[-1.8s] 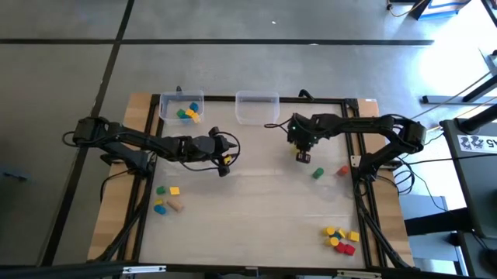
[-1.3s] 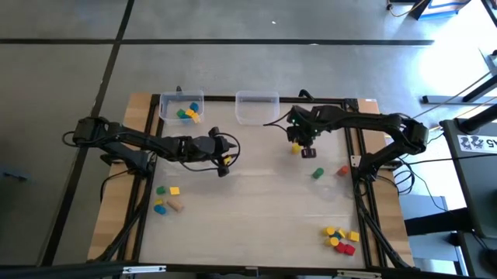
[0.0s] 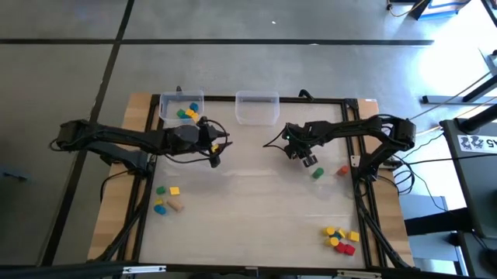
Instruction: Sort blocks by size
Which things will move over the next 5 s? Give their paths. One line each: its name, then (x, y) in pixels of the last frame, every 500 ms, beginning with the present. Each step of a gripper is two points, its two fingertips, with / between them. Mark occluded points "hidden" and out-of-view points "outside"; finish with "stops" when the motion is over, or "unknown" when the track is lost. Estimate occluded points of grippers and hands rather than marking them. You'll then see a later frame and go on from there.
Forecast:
yellow cube: hidden hidden (220, 111) (206, 107) (196, 106) (198, 108) stops
robot's left gripper: (229, 135)/(232, 142) (214, 123)/(216, 130) (205, 115)/(208, 122) (204, 114)/(207, 122) (204, 114)/(207, 122) (204, 114)/(207, 122) (204, 116)/(208, 123) (207, 121)/(209, 129) (211, 131)/(212, 139) (223, 152)/(223, 160) (230, 163)/(230, 171)
robot's right gripper: (296, 152)/(293, 146) (269, 138)/(268, 131) (228, 118)/(229, 111) (200, 108)/(201, 101) (191, 107)/(193, 100) (191, 108)/(195, 97) (196, 111)/(198, 98) (217, 121)/(213, 108) (240, 148)/(233, 135) (264, 175)/(257, 163) (284, 212)/(279, 196)

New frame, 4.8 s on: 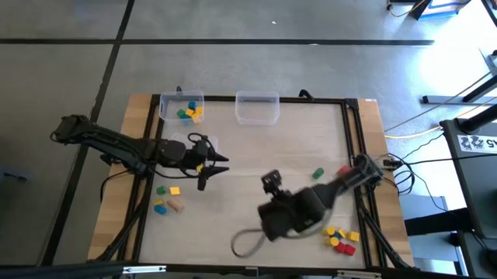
red cube: (340, 247) hidden hidden hidden hidden hidden hidden hidden hidden hidden (231, 128)
robot's left gripper: (228, 160)/(229, 168) (230, 163)/(231, 171) (230, 163)/(231, 171) (230, 163)/(230, 171) (230, 163)/(230, 171) (230, 163)/(230, 171) (230, 163)/(230, 171) (230, 163)/(230, 171) (230, 163)/(230, 171) (224, 157)/(224, 166) (211, 133)/(213, 141)
robot's right gripper: (271, 200)/(265, 186) (311, 228)/(308, 212) (349, 254)/(350, 237) (346, 269)/(347, 253) (342, 259)/(347, 245) (338, 254)/(343, 241) (340, 253)/(342, 246) (341, 259)/(342, 251) (298, 221)/(297, 213) (264, 172)/(263, 165) (235, 137)/(234, 130)

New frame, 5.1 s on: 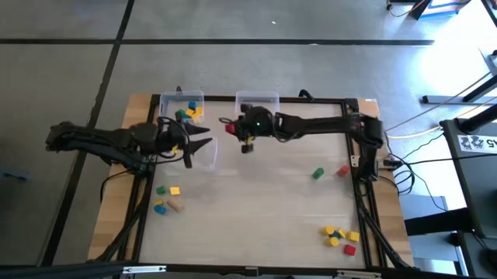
red cube: (231, 128) (214, 106) (198, 103) (196, 103) (196, 113) stops
robot's left gripper: (210, 130)/(212, 138) (209, 128)/(212, 137) (209, 128)/(212, 137) (209, 128)/(212, 137) (209, 129)/(212, 137) (209, 130)/(212, 138) (208, 135)/(210, 143) (202, 146)/(204, 153) (195, 166)/(194, 174) (185, 190)/(182, 198) (177, 202)/(174, 210)
robot's right gripper: (229, 132)/(229, 125) (211, 109)/(212, 102) (195, 105)/(197, 98) (193, 106)/(196, 97) (193, 108)/(195, 96) (211, 110)/(209, 96) (246, 112)/(241, 98) (259, 132)/(252, 118) (268, 154)/(263, 140) (266, 178)/(263, 164) (263, 189)/(260, 175)

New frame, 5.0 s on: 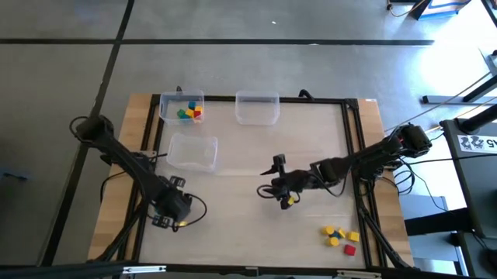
plain wooden cylinder: hidden hidden hidden hidden hidden (245, 100) (246, 102) (247, 108) (246, 115) stops
robot's left gripper: (177, 202)/(174, 210) (179, 205)/(176, 212) (190, 200)/(187, 207) (228, 158)/(227, 165) (248, 114)/(250, 121) (246, 101)/(250, 105) (245, 99)/(250, 106) (244, 101)/(249, 112) (225, 138)/(226, 150) (199, 182)/(197, 194) (174, 198)/(175, 210)
robot's right gripper: (263, 189)/(260, 175) (263, 188)/(260, 174) (263, 184)/(261, 170) (264, 172)/(262, 159) (264, 157)/(264, 144) stops

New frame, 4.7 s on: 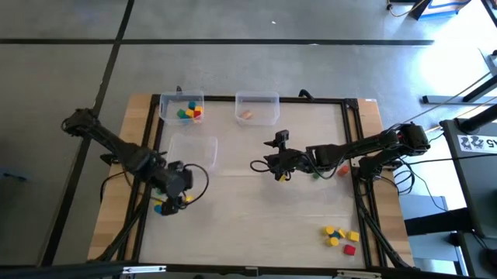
blue cylinder: (160, 209) hidden hidden hidden (164, 209) hidden hidden (222, 164) (236, 136) (250, 109) (252, 98)
robot's left gripper: (187, 190)/(185, 203) (166, 197)/(167, 210) (156, 202)/(158, 214) (157, 203)/(159, 214) (159, 207)/(160, 213) (165, 211)/(166, 218) (189, 197)/(188, 204) (221, 161)/(220, 168) (241, 121)/(242, 127) (251, 104)/(254, 110) (251, 97)/(254, 102)
robot's right gripper: (264, 156)/(264, 143) (264, 156)/(264, 143) (264, 156)/(264, 143) (264, 156)/(264, 143) (264, 156)/(264, 143) (264, 156)/(264, 143) (264, 156)/(264, 143) (264, 156)/(263, 143) (264, 153)/(264, 140) (274, 136)/(276, 124) (274, 132)/(276, 119)

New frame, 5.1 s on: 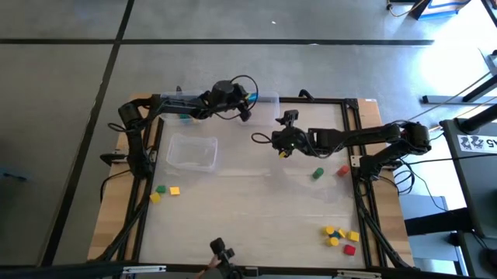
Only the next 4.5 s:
blue cylinder: (252, 97) (261, 102) stops
green cylinder: (318, 173) (318, 173) (318, 173) (318, 173) hidden hidden hidden (290, 137) (279, 120) (267, 106)
robot's left gripper: (250, 96)/(254, 102) (250, 96)/(255, 103) (248, 107)/(251, 115) (253, 128)/(255, 137) (256, 129)/(258, 139) (256, 129)/(258, 139) (256, 129)/(258, 139) (253, 131)/(255, 141) (246, 132)/(248, 141) (246, 133)/(248, 143)
robot's right gripper: (274, 132)/(276, 120) (274, 132)/(276, 120) (283, 141)/(282, 128) (316, 167)/(313, 153) (323, 176)/(319, 163) (320, 179)/(317, 166) (318, 175)/(317, 169) (303, 156)/(302, 149) (277, 120)/(278, 113) (267, 108)/(269, 101)

